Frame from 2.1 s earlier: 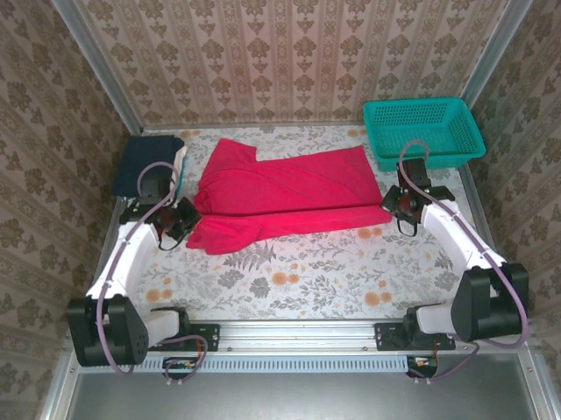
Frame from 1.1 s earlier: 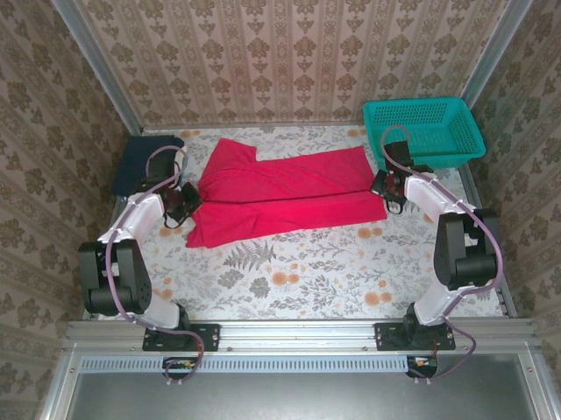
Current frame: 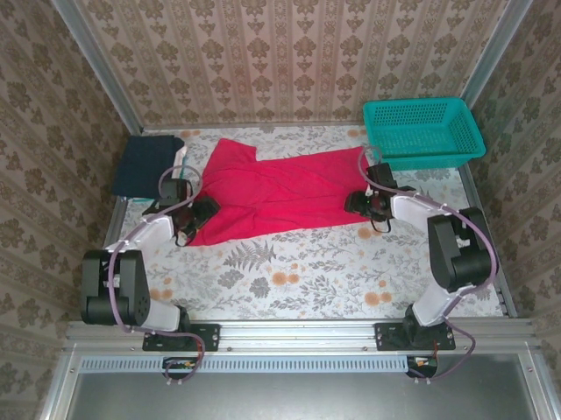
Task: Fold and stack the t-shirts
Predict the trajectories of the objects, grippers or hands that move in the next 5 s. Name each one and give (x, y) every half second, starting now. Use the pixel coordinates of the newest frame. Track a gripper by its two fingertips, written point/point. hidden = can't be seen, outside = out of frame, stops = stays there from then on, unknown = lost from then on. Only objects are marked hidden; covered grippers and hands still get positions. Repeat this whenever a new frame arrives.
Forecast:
red t-shirt: (280, 193) (286, 201) (289, 220) (290, 221) (290, 221) (290, 222) (292, 232) (293, 238) stops
robot's left gripper: (200, 224)/(215, 209) (202, 240)/(216, 225) (202, 263)/(218, 247) (221, 255)/(238, 240) (222, 255)/(239, 240) (218, 252)/(235, 237) (217, 268)/(236, 254) (210, 216)/(234, 206) (213, 187)/(226, 189) (217, 197)/(227, 200) (222, 198)/(222, 198)
robot's right gripper: (350, 206)/(366, 211) (363, 221)/(377, 227) (369, 234)/(387, 242) (360, 230)/(378, 239) (362, 208)/(379, 217) (362, 211)/(380, 220) (371, 241)/(389, 250) (372, 220)/(391, 228) (370, 214)/(389, 223) stops

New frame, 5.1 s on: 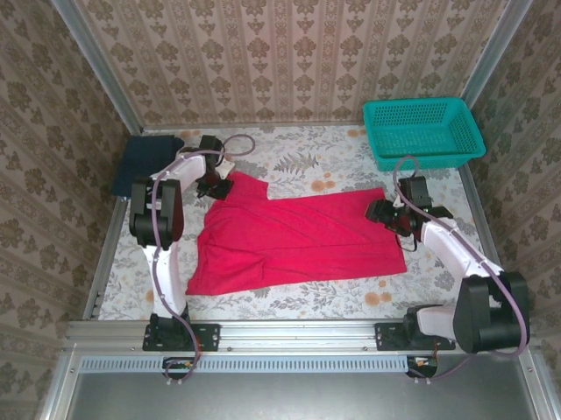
robot's right gripper: (371, 213)/(390, 221) (364, 193)/(379, 198) (370, 186)/(379, 191) (370, 185)/(378, 189) (369, 186)/(378, 190) (370, 219)/(379, 224) (388, 254)/(397, 260) (390, 240)/(403, 249) (382, 195)/(393, 202) (378, 195)/(387, 201) (378, 189)/(387, 195)

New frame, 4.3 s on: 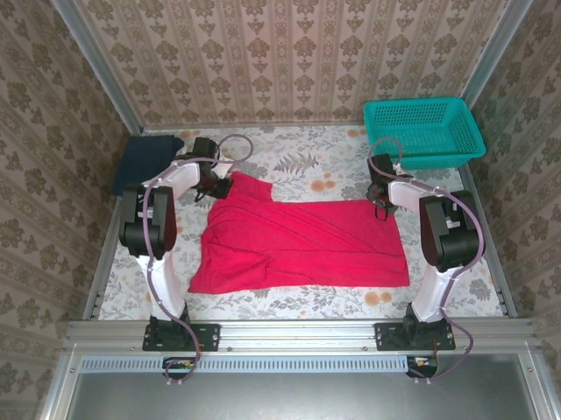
red t-shirt: (295, 241) (294, 240) (293, 239) (293, 239) (293, 239) (293, 238) (294, 239) (294, 243) (294, 252) (295, 255) (296, 257)
robot's left gripper: (225, 193)/(225, 193) (223, 193)/(223, 193) (223, 193)/(224, 193) (223, 193)/(223, 193) (223, 193)/(223, 193) (223, 192)/(223, 192) (217, 190)/(217, 190) (218, 193)/(218, 193) (215, 213)/(215, 213) (217, 236)/(217, 236) (220, 253)/(220, 253)
robot's right gripper: (379, 196)/(388, 202) (378, 193)/(387, 199) (376, 189)/(384, 194) (377, 193)/(384, 197) (381, 198)/(381, 198) (387, 191)/(387, 191) (394, 192)/(394, 192) (400, 206)/(400, 206) (403, 227)/(403, 227) (405, 235)/(405, 235) (405, 239)/(405, 239)

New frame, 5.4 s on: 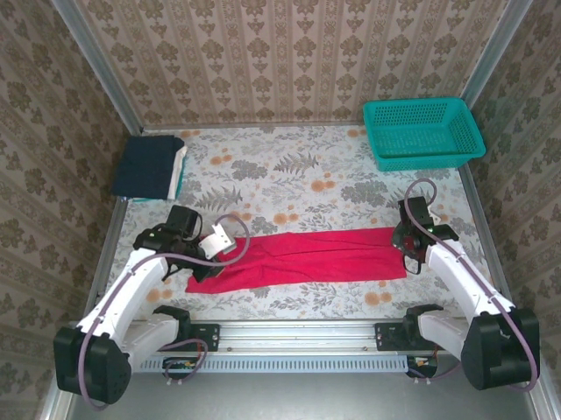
red t-shirt: (297, 258) (297, 258) (297, 258) (298, 249) (301, 227) (302, 224) (303, 222) (302, 220) (302, 220) (310, 217) (317, 215)
robot's left gripper: (221, 266)/(222, 268) (209, 232)/(232, 251) (214, 257)/(236, 246) (210, 246)/(225, 233) (227, 185)/(247, 177) (254, 155)/(276, 150) (255, 143)/(278, 138) (235, 186)/(262, 185) (227, 229)/(254, 225) (228, 228)/(255, 224) (236, 228)/(263, 225)
robot's right gripper: (402, 240)/(408, 244) (380, 227)/(402, 236) (346, 225)/(367, 230) (343, 233)/(362, 237) (342, 243)/(361, 249) (324, 254)/(343, 258) (325, 232)/(346, 235) (302, 189)/(319, 191) (264, 174)/(279, 175) (290, 162)/(307, 168) (303, 161)/(325, 168)

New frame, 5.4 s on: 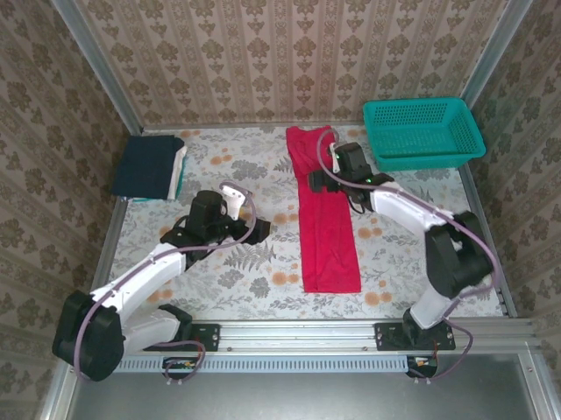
red t-shirt: (323, 213) (321, 210) (319, 208) (318, 207) (318, 207) (318, 207) (318, 207) (318, 207) (318, 199) (317, 191) (316, 185)
robot's left gripper: (244, 212)/(268, 223) (249, 211)/(268, 235) (246, 210)/(265, 236) (242, 220)/(259, 249) (242, 235)/(255, 268) (245, 240)/(256, 272) stops
robot's right gripper: (315, 177)/(344, 172) (317, 229)/(334, 219) (305, 238)/(318, 229) (303, 248)/(318, 226) (328, 294)/(328, 264) (325, 291)/(325, 272) (325, 290)/(325, 278) (324, 280)/(324, 280) (326, 268)/(326, 268) (325, 223)/(325, 223) (321, 195)/(321, 195)

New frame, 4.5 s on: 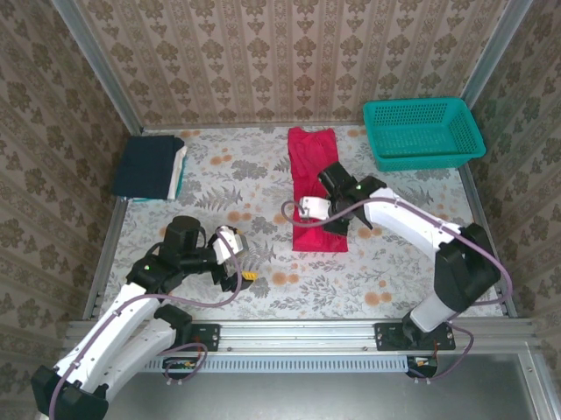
robot's left gripper: (246, 241)/(256, 273) (246, 242)/(256, 274) (245, 242)/(256, 274) (245, 241)/(256, 274) (245, 242)/(256, 274) (246, 242)/(256, 274) (246, 242)/(256, 274) (242, 239)/(256, 269) (245, 227)/(262, 252) stops
robot's right gripper: (325, 224)/(325, 223) (321, 195)/(321, 195) (321, 189)/(321, 189) (320, 185)/(320, 185) (317, 186)/(322, 167) (313, 203)/(326, 186) (304, 196)/(313, 185) (294, 183)/(311, 167) (316, 183)/(333, 180) (332, 191)/(348, 195) (307, 199)/(323, 196)

